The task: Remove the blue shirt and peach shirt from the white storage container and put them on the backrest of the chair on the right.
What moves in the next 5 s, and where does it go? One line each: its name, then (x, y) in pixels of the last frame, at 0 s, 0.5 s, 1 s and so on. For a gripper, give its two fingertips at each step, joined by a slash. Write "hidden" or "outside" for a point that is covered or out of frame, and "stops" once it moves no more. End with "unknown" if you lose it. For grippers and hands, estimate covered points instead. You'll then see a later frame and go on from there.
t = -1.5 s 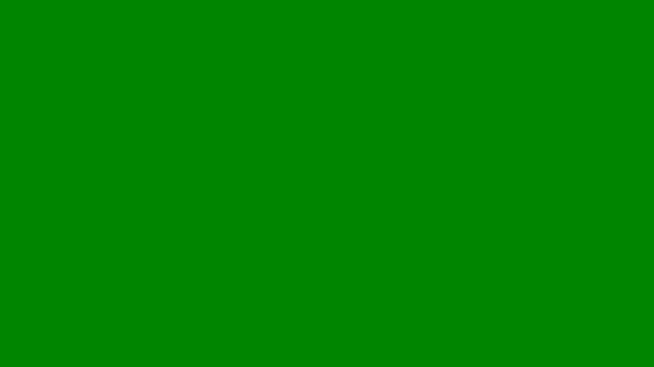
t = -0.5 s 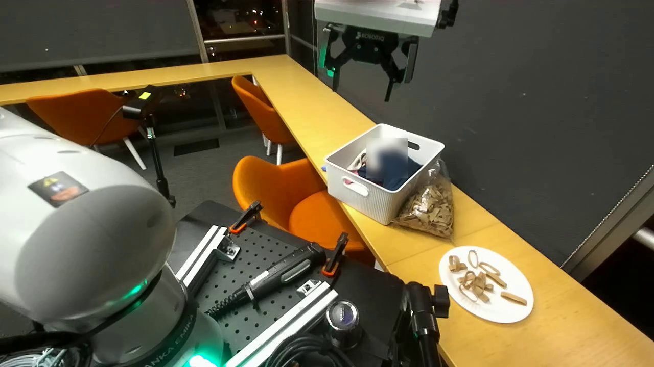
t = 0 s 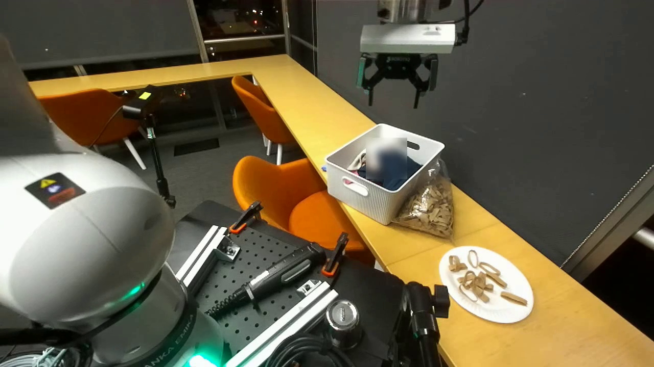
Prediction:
dark blue shirt: (391, 169) (391, 169) (391, 169) (391, 169) (391, 169) (391, 169) (391, 170) (391, 169) (383, 162) (355, 150) (327, 141)
gripper: (413, 106)/(373, 105) (416, 131)/(383, 133) (416, 151)/(387, 154) (418, 164)/(391, 168) (409, 162)/(385, 169) (406, 161)/(383, 167) (400, 164)/(388, 168) (397, 165)/(394, 166) (379, 143)/(376, 144) (336, 120)/(333, 121) (304, 113)/(300, 114)

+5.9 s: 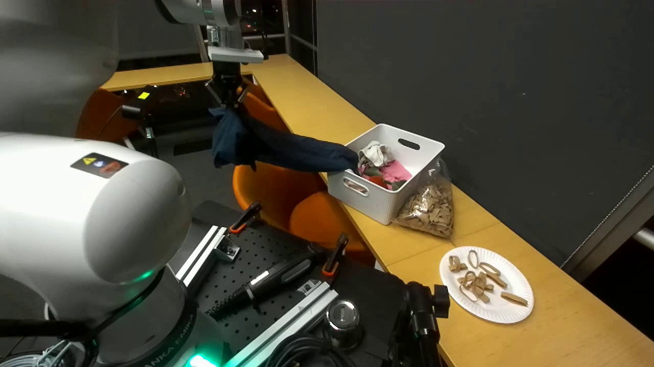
dark blue shirt: (273, 146) (249, 158) (224, 174) (250, 198) stops
gripper: (234, 116)/(230, 116) (211, 129)/(207, 128) (199, 137)/(192, 137) (211, 126)/(191, 125) (243, 112)/(220, 113) (290, 86)/(267, 90) (343, 65)/(317, 70) (399, 69)/(369, 72) (403, 102)/(375, 104) (402, 124)/(376, 128) (397, 133)/(373, 137)

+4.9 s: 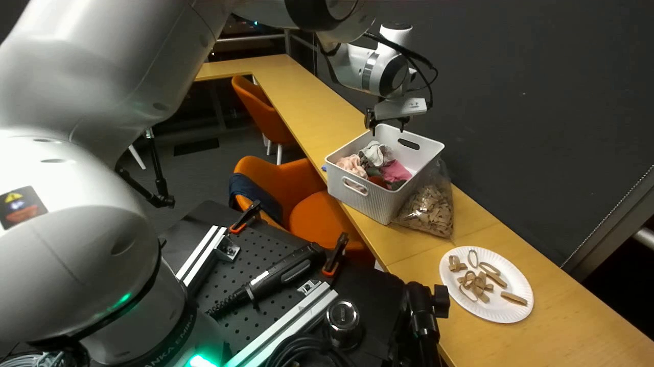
peach shirt: (350, 166) (350, 166) (350, 166) (350, 166) (351, 167) (353, 169) (355, 169) (357, 155) (345, 133) (318, 117) (288, 141)
gripper: (398, 132)/(374, 135) (397, 138)/(373, 142) (390, 149)/(368, 153) (379, 154)/(358, 159) (369, 158)/(348, 162) (365, 167)/(354, 169) (362, 163)/(361, 163) (365, 143)/(364, 143) (355, 94)/(354, 94) (298, 88)/(298, 88) (288, 113)/(287, 113)

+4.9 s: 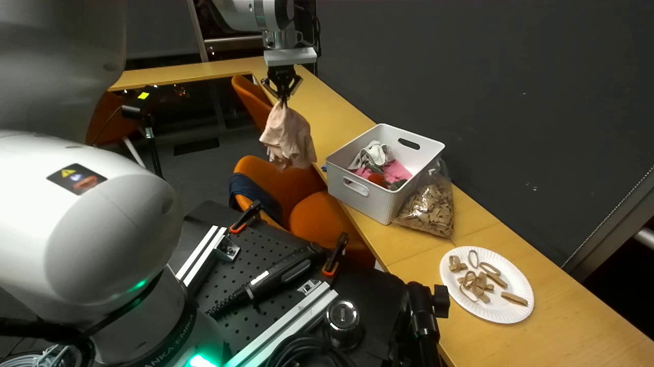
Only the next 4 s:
peach shirt: (288, 137) (289, 171) (281, 185) (257, 188) (248, 188) stops
gripper: (286, 108)/(285, 108) (297, 145)/(296, 145) (278, 162)/(277, 163) (249, 166)/(248, 166) (231, 168)/(231, 168) (226, 166)/(219, 168) (247, 148)/(231, 154) (291, 117)/(273, 126) (336, 83)/(316, 93)

